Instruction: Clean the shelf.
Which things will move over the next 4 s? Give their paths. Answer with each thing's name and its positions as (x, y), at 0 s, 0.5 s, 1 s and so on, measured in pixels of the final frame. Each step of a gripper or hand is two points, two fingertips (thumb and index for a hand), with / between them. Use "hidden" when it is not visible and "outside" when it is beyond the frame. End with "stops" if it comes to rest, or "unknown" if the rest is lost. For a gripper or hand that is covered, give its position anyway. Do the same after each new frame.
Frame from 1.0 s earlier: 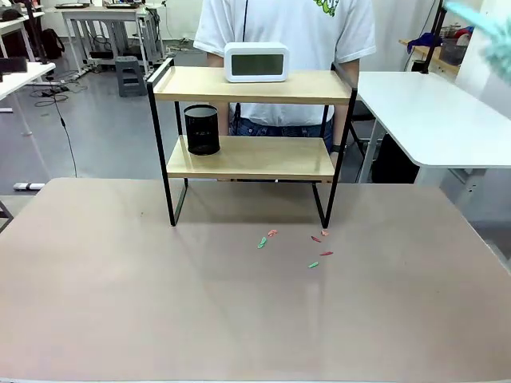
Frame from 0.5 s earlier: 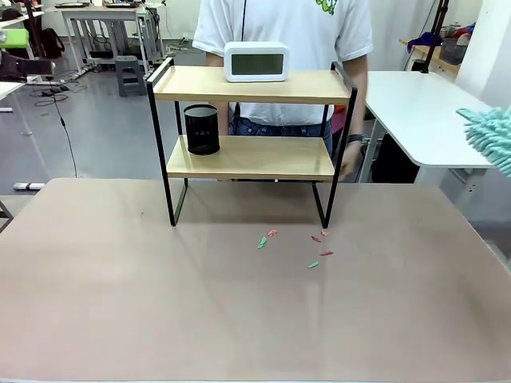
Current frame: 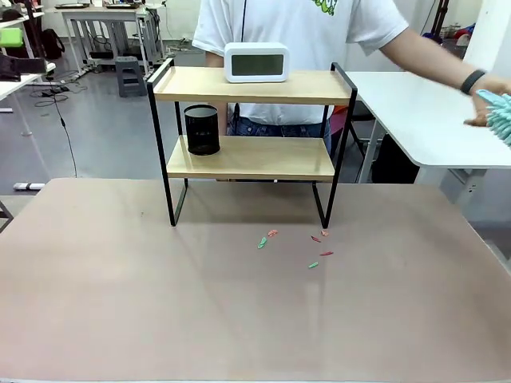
teal microfiber duster: (501, 117) (499, 119) (499, 118) (495, 118) (400, 57) (304, 38) (279, 37) (270, 37) (264, 37)
hand on the left: (228, 177)/(224, 188) (230, 177)/(226, 188) (230, 177)/(226, 188) (229, 177)/(225, 188) (222, 175)/(218, 186) (202, 168)/(198, 177) (197, 166)/(192, 176) stops
hand on the right: (465, 122)/(501, 121) (481, 111)/(502, 107) (484, 107)/(502, 102) (474, 106)/(492, 101) (377, 99)/(378, 104) (306, 88)/(303, 97) (286, 86)/(282, 95) (276, 86)/(271, 95) (270, 86)/(264, 95)
robot's left gripper: (22, 38)/(49, 65) (22, 38)/(49, 65) (22, 38)/(49, 65) (22, 37)/(49, 65) (59, 88)/(77, 122) (95, 124)/(106, 158) (89, 123)/(101, 158) stops
robot's right gripper: outside outside outside outside outside (409, 179)/(413, 121) (428, 166)/(438, 104) stops

